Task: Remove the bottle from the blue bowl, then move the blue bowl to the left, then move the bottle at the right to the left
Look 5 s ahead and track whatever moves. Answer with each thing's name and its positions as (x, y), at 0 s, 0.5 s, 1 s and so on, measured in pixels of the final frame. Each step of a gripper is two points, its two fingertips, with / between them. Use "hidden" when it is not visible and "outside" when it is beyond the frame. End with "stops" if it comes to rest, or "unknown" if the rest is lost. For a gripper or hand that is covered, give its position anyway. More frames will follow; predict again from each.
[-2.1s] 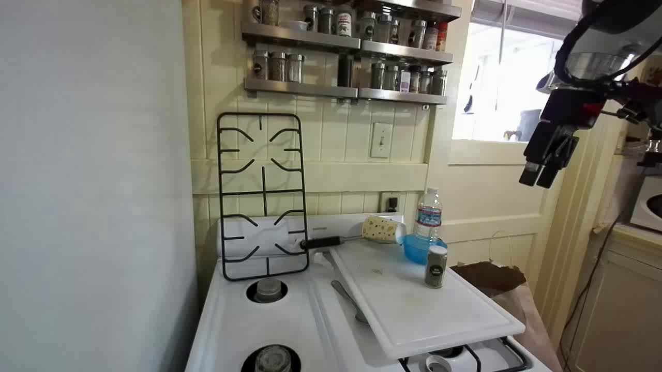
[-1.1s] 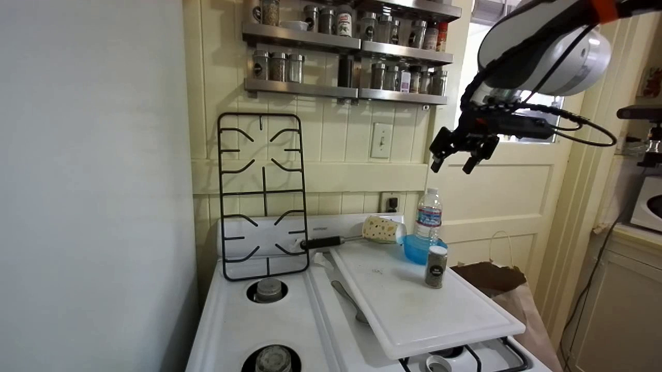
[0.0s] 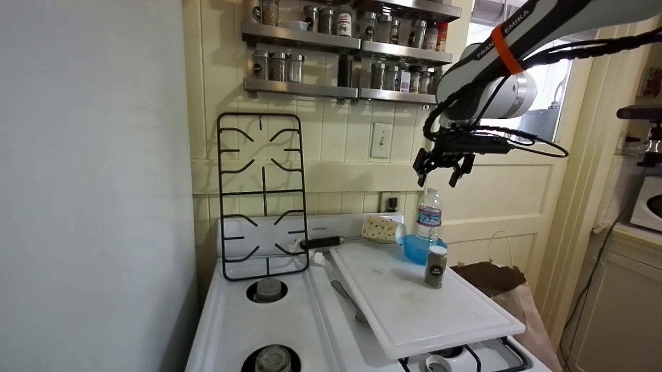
clear plastic water bottle: (427, 222) (427, 222) (427, 222) (425, 211) (403, 181) (362, 177) (343, 189) (305, 207) (261, 236) (260, 255) (247, 268)
gripper: (450, 186)/(422, 186) (438, 191)/(423, 191) (441, 192)/(429, 192) (438, 185)/(429, 185) (428, 142)/(420, 141) (377, 137)/(369, 136) (359, 144)/(353, 144) (328, 156)/(321, 160) (263, 188)/(255, 193) (267, 207)/(259, 211) (257, 219)/(248, 225)

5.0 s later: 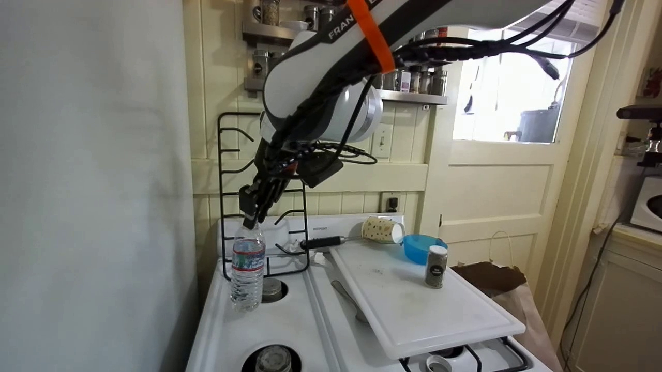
clear plastic water bottle: (247, 268) (250, 271) (252, 276) stops
gripper: (257, 219)/(248, 225) (258, 223)/(250, 229) (259, 229)/(251, 235) (260, 229)/(248, 239) (288, 169)/(263, 180) (340, 164)/(317, 172) (348, 167)/(324, 174) (401, 214)/(375, 220) (426, 241)/(397, 246) (415, 253)/(393, 255) (402, 249)/(397, 250)

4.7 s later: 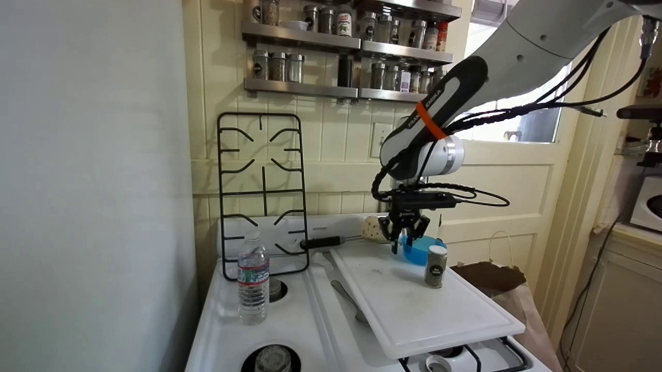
blue plastic bowl: (424, 250) (419, 245) (404, 235) (384, 223) (364, 210) (329, 251) (348, 302) (353, 309) (327, 317) (300, 324) (286, 329)
gripper: (408, 251)/(394, 253) (399, 246)/(397, 246) (402, 215)/(401, 215) (357, 202)/(356, 203) (350, 206)/(349, 206) (314, 249)/(314, 250) (348, 310)/(348, 311) (351, 315)/(351, 317) (299, 329)/(299, 331) (299, 343)/(299, 345) (274, 356)/(274, 358)

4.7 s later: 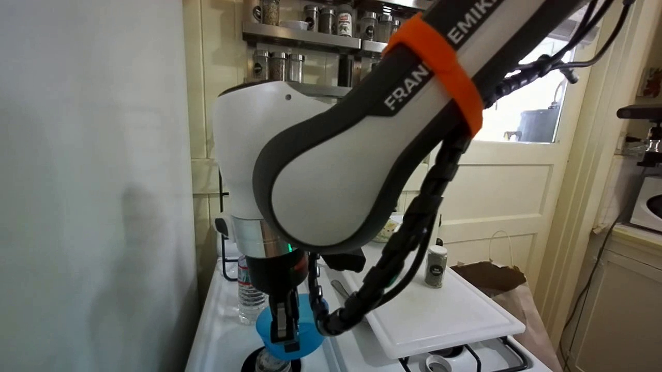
blue plastic bowl: (292, 327) (283, 330) (275, 333) (266, 337) (249, 347) (240, 352) stops
gripper: (292, 342)/(292, 344) (275, 368)/(275, 370) (268, 360)/(268, 362) (264, 348)/(264, 350) (255, 347)/(253, 368) (267, 323)/(257, 371) (326, 314)/(303, 352) (344, 304)/(317, 335) (398, 259)/(370, 268) (419, 236)/(386, 235) (433, 231)/(400, 232)

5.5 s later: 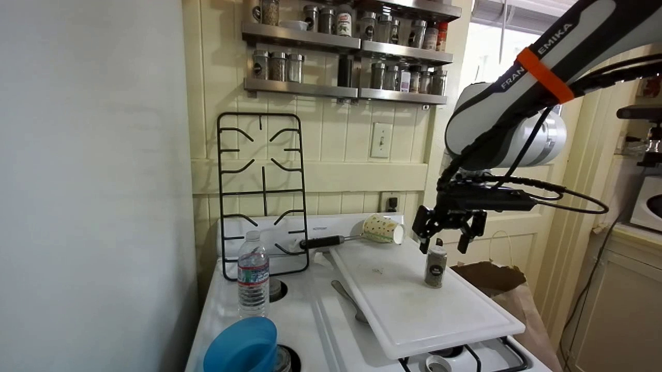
spice bottle with silver lid: (435, 267) (435, 267) (435, 267) (431, 266) (390, 271) (346, 276) (307, 282) (300, 292) (294, 300) (289, 306) (287, 309)
gripper: (459, 251)/(424, 252) (457, 253)/(422, 252) (447, 259)/(419, 259) (440, 262)/(422, 262) (381, 226)/(364, 226) (319, 250)/(300, 255) (317, 272)/(299, 280) (311, 285)/(294, 294) (300, 290)/(284, 299) (297, 296)/(279, 307) (305, 275)/(273, 291)

